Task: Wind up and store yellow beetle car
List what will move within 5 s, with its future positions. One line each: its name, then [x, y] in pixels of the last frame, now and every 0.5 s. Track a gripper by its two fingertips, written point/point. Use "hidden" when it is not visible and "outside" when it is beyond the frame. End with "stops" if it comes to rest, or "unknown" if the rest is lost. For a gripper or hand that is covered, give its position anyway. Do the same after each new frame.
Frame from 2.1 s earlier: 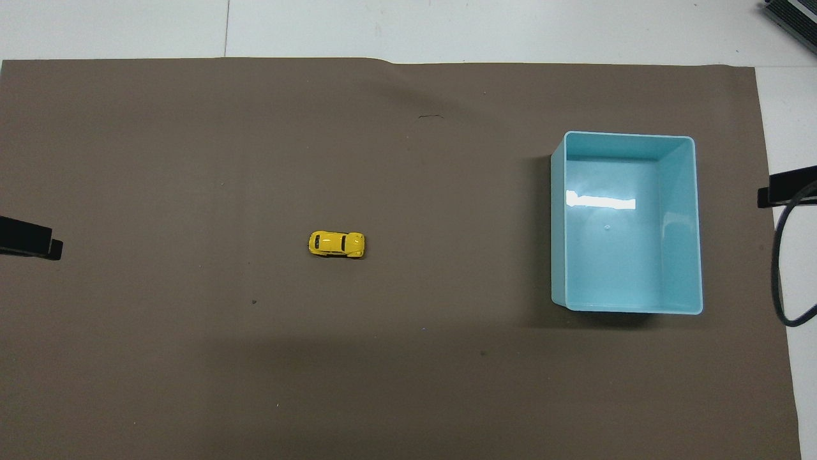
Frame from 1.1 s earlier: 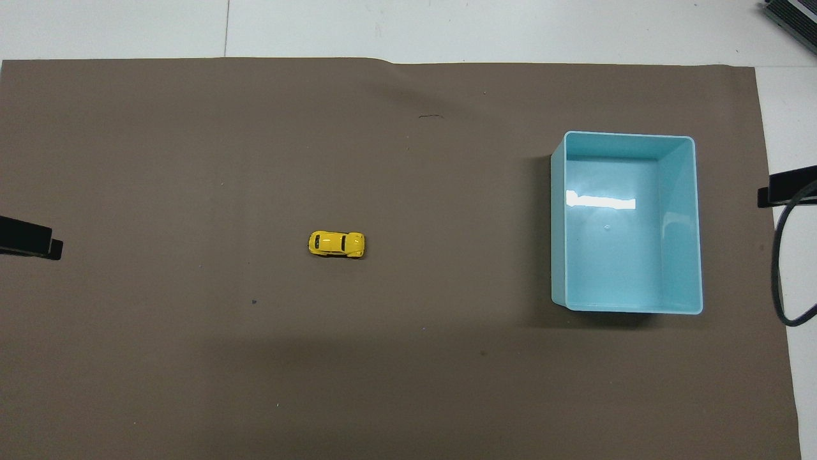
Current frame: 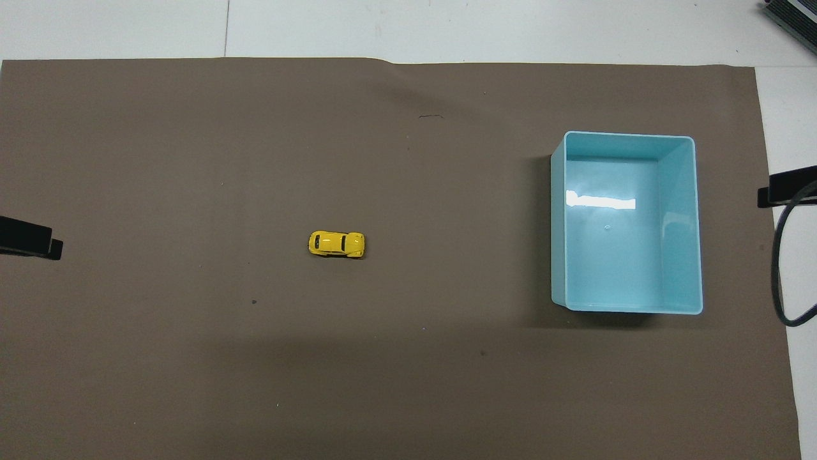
robot's left gripper: [52, 249]/outside [58, 249]/outside [67, 235]/outside [135, 210]/[89, 266] [186, 196]/[170, 256] [251, 186]/[251, 239] [308, 196]/[311, 243] [335, 221]/[337, 266] [333, 228]/[337, 272] [333, 230]/[337, 259] [333, 233]/[335, 253]

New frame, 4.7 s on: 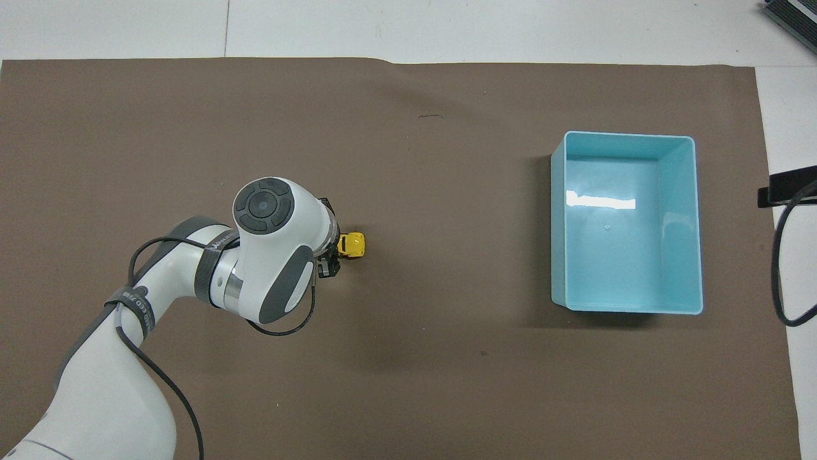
yellow beetle toy car: [337, 244] [333, 244] [311, 236] [285, 233] [265, 230] [255, 229] [258, 228] [311, 223] [451, 210] [518, 205] [526, 206]
robot's left gripper: [333, 233]/[336, 253] [331, 232]/[332, 252] [306, 224]/[308, 245] [279, 220]/[281, 241] [257, 218]/[259, 238] [247, 217]/[249, 237] [241, 214]/[245, 238] [231, 194]/[238, 237] [228, 182]/[232, 227] [224, 171]/[219, 219] [206, 165]/[189, 213]

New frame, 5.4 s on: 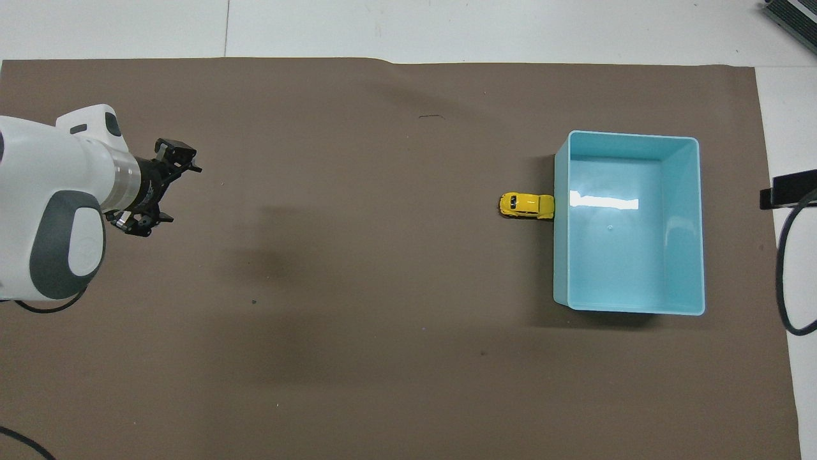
robot's left gripper: [187, 179]/[150, 218] [173, 209]/[119, 228] [151, 228]/[87, 233] [113, 242]/[43, 244] [107, 239]/[35, 240] [104, 238]/[32, 240] [104, 249]/[32, 245] [60, 263]/outside [63, 258]/outside stops
robot's right gripper: outside/[760, 205] [799, 195]/[733, 232] [760, 194]/[716, 251] [706, 186]/[685, 250] [640, 174]/[636, 233] [609, 167]/[608, 224] [587, 163]/[588, 217] [559, 160]/[561, 211] [549, 163]/[550, 211] [531, 168]/[533, 213] [525, 176]/[526, 219]

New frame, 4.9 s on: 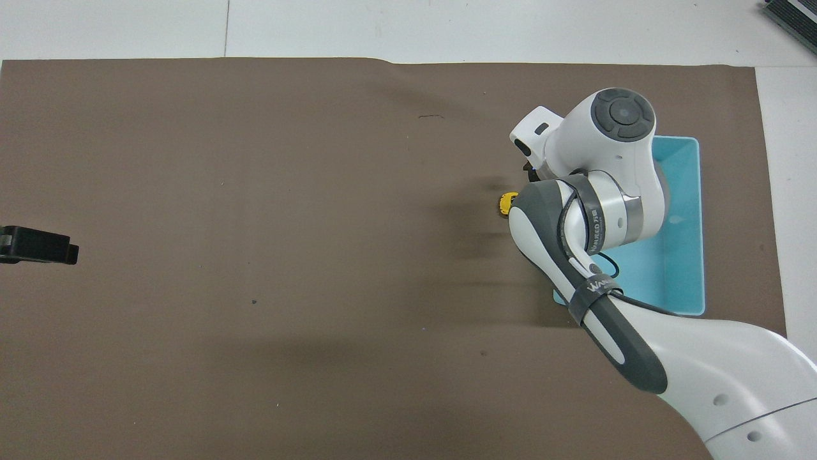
yellow beetle toy car: [526, 206] [526, 206] [526, 206] [525, 207] [518, 195] [518, 188] [552, 193] [605, 201] [626, 227] [634, 237] [628, 238]
robot's right gripper: [525, 174]/[527, 218] [524, 183]/[526, 226] [520, 196]/[521, 218] [519, 195]/[520, 216] [516, 182]/[516, 203] [501, 176]/[501, 198] [537, 176]/[536, 200] [598, 185]/[599, 210] [617, 214]/[619, 238] [627, 222]/[628, 246] [623, 227]/[624, 249]

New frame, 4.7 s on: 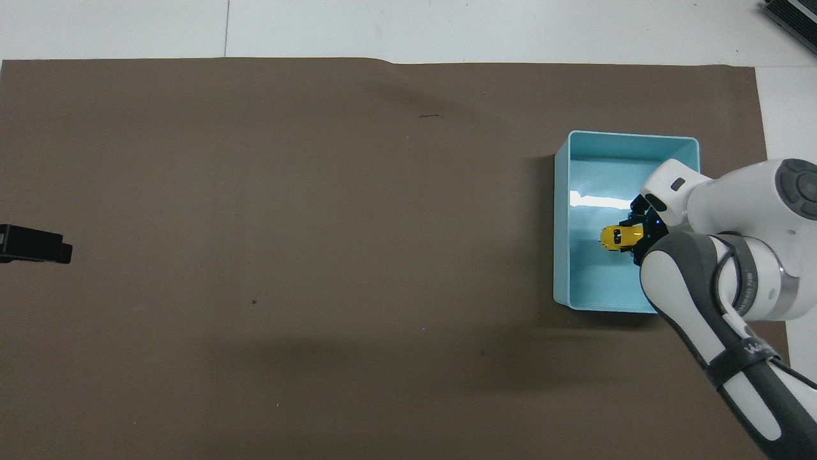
robot's right gripper: [624, 225]/[625, 248] [619, 227]/[621, 249] [615, 226]/[616, 247] [613, 226]/[614, 247] [613, 218]/[616, 255] [617, 208]/[620, 250] [625, 193]/[628, 237] [629, 177]/[632, 227] [652, 167]/[646, 221] [686, 168]/[671, 224] [714, 168]/[685, 220]

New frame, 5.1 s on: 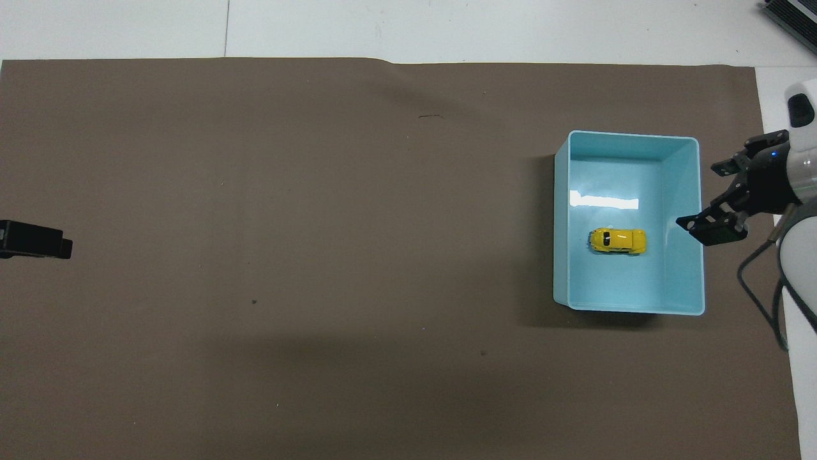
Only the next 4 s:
robot's right gripper: [716, 171]/[683, 221] [729, 181]/[685, 222] [743, 190]/[688, 217] [737, 200]/[675, 207] [758, 221]/[691, 221] [762, 221]/[693, 220] [765, 220]/[695, 221] stops

